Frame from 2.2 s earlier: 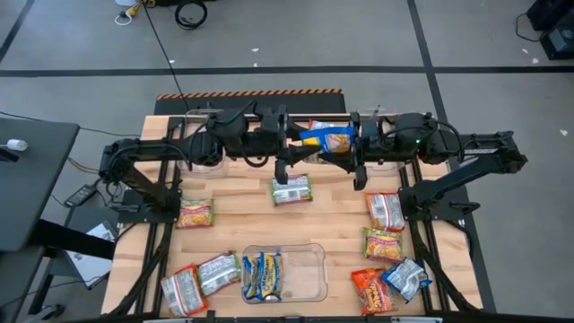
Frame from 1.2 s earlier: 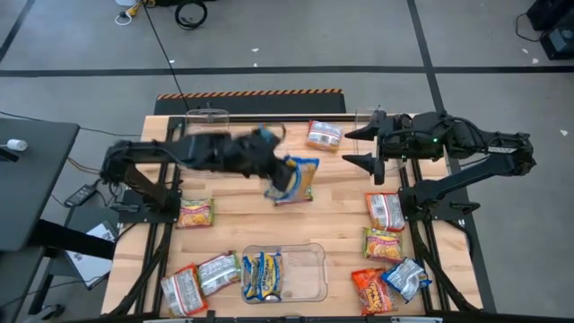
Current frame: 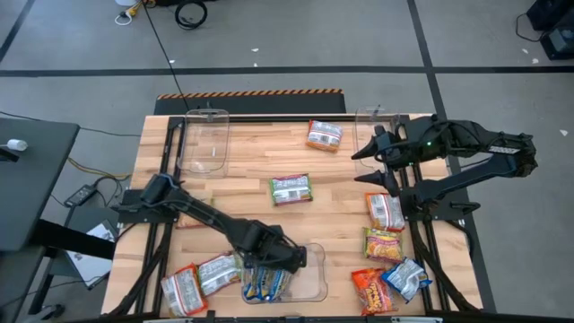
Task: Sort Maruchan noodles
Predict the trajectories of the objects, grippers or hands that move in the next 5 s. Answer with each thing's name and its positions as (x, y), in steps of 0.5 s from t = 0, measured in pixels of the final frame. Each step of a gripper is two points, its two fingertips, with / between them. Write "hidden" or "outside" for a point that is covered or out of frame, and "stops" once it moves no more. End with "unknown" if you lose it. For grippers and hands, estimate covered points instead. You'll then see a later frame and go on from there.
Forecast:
blue and yellow snack bag: (405, 279) (405, 279) (405, 279) (405, 279) (405, 279) (405, 279) (405, 279) (405, 279) (404, 280) (403, 280) (390, 283)
robot's left gripper: (282, 264)/(287, 264) (276, 261)/(281, 261) (273, 259)/(283, 261) (283, 255)/(292, 259) (303, 275)/(303, 287) (319, 272)/(318, 282) (300, 267)/(301, 276) (298, 267)/(301, 275) (297, 277)/(299, 285) (319, 277)/(319, 286) (323, 270)/(322, 281)
robot's right gripper: (354, 180)/(352, 160) (367, 197)/(359, 177) (375, 204)/(364, 184) (383, 224)/(373, 204) (394, 276)/(394, 255) (397, 296)/(400, 275) (396, 295)/(398, 273) (398, 291)/(402, 271) (399, 290)/(407, 274) (395, 282)/(399, 275) (393, 287)/(393, 285)

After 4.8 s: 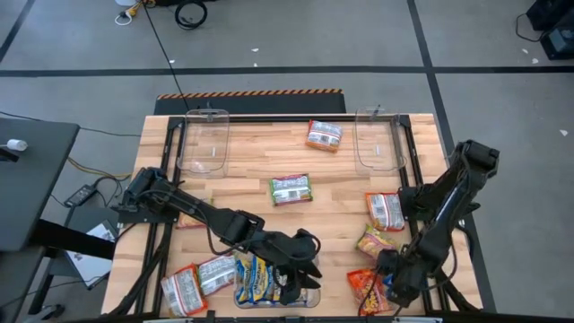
blue and yellow snack bag: (401, 282) (375, 284) (365, 281) (352, 271) (336, 265) (312, 269) (293, 273) (295, 279) stops
robot's left gripper: (321, 276)/(321, 286) (336, 259)/(334, 278) (354, 260)/(346, 285) (355, 267)/(345, 289) (342, 266)/(338, 278) (290, 280)/(295, 287) (282, 277)/(291, 277) (297, 283)/(305, 281) (298, 284)/(307, 283) (275, 292)/(284, 291) (273, 288)/(283, 288)
robot's right gripper: (398, 287)/(398, 286) (379, 282)/(379, 282) (367, 279)/(367, 278) (347, 262)/(347, 261) (347, 254)/(344, 249) (361, 240)/(354, 232) (369, 258)/(362, 249) (382, 272)/(374, 263) stops

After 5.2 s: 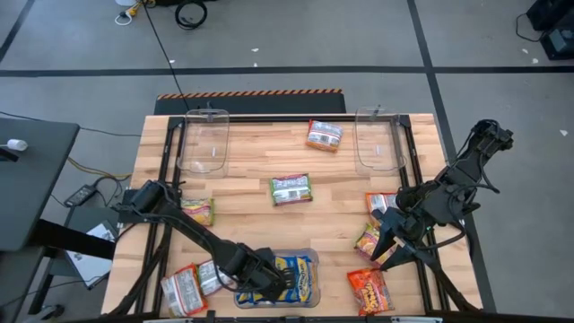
robot's left gripper: (276, 288)/(284, 287) (288, 300)/(296, 300) (277, 293)/(284, 292) (270, 296)/(280, 296) (273, 287)/(285, 286) (279, 289)/(289, 288) (282, 284)/(282, 284) (282, 291)/(282, 291) (287, 285)/(293, 286) (284, 225)/(290, 231) (292, 192)/(294, 206)
robot's right gripper: (381, 270)/(372, 261) (380, 268)/(373, 259) (382, 269)/(374, 259) (392, 278)/(384, 268) (394, 279)/(386, 270) (401, 284)/(392, 275) (402, 285)/(393, 276) (399, 283)/(391, 273) (386, 272)/(380, 262) (365, 255)/(362, 244) (355, 241)/(355, 230)

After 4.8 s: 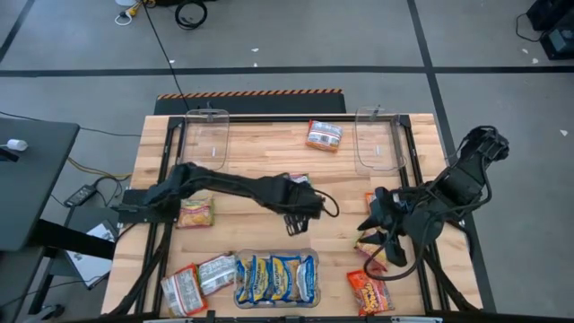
green and pink noodle packet: (291, 189) (291, 189) (294, 185) (279, 164) (266, 142) (264, 118) (273, 115) (284, 119) (304, 118) (356, 110) (379, 136)
robot's left gripper: (291, 199)/(295, 212) (289, 192)/(289, 204) (292, 190)/(292, 194) (294, 171)/(294, 171) (259, 142)/(259, 143) (243, 118)/(242, 118) (258, 115)/(257, 116) (266, 114)/(265, 116) (235, 93)/(226, 106) (207, 123)/(200, 136) (213, 131)/(207, 144)
robot's right gripper: (360, 241)/(359, 230) (344, 237)/(345, 227) (336, 201)/(337, 191) (346, 166)/(348, 156) (324, 148)/(325, 137) (279, 131)/(283, 108) (276, 134)/(274, 106) (277, 128)/(275, 116) (293, 119)/(294, 110) (360, 115)/(363, 109) (377, 143)/(380, 137)

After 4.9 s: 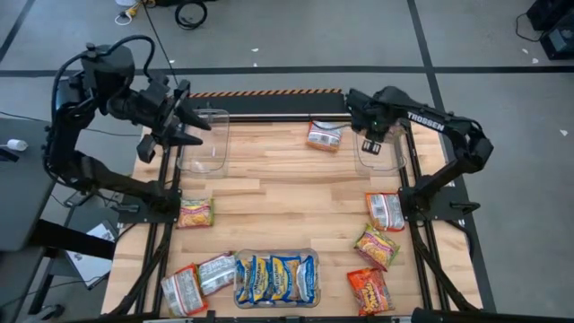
green and pink noodle packet: (378, 133) (380, 147) (380, 156) (382, 160) (384, 163) (385, 164) (384, 166) stops
robot's left gripper: (212, 130)/(206, 143) (218, 134)/(211, 147) (221, 135)/(215, 148) stops
robot's right gripper: (376, 137)/(378, 131) (380, 156)/(381, 150) (379, 164)/(379, 156) (387, 174)/(387, 163) (382, 170)/(383, 160) (377, 176)/(378, 167) (374, 169)/(376, 164) (381, 159)/(381, 158) (383, 176)/(383, 176) (382, 151)/(382, 151) (378, 176)/(379, 175)

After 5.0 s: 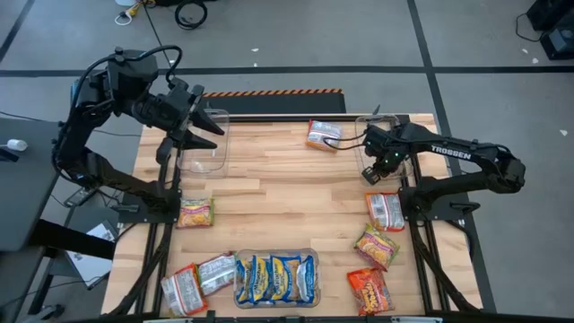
green and pink noodle packet: (377, 247) (377, 247) (377, 247) (377, 247) (375, 249) (353, 238) (335, 223) (330, 223) (322, 224) (315, 225) (312, 225)
robot's left gripper: (224, 135)/(219, 147) (224, 135)/(219, 147) (223, 137)/(217, 150) (225, 138)/(220, 150) (220, 152)/(213, 164) (216, 174)/(206, 186) (221, 180)/(213, 193) (212, 185)/(216, 195) (209, 193)/(214, 201) (210, 179)/(214, 189) (183, 138)/(189, 148)
robot's right gripper: (378, 176)/(379, 175) (373, 181)/(380, 179) (368, 170)/(378, 167) (360, 211)/(367, 203) (382, 247)/(391, 238) (338, 237)/(346, 230) (346, 213)/(355, 209) (335, 218)/(343, 215) (335, 223)/(343, 221) (320, 226)/(327, 224) (325, 227)/(331, 227)

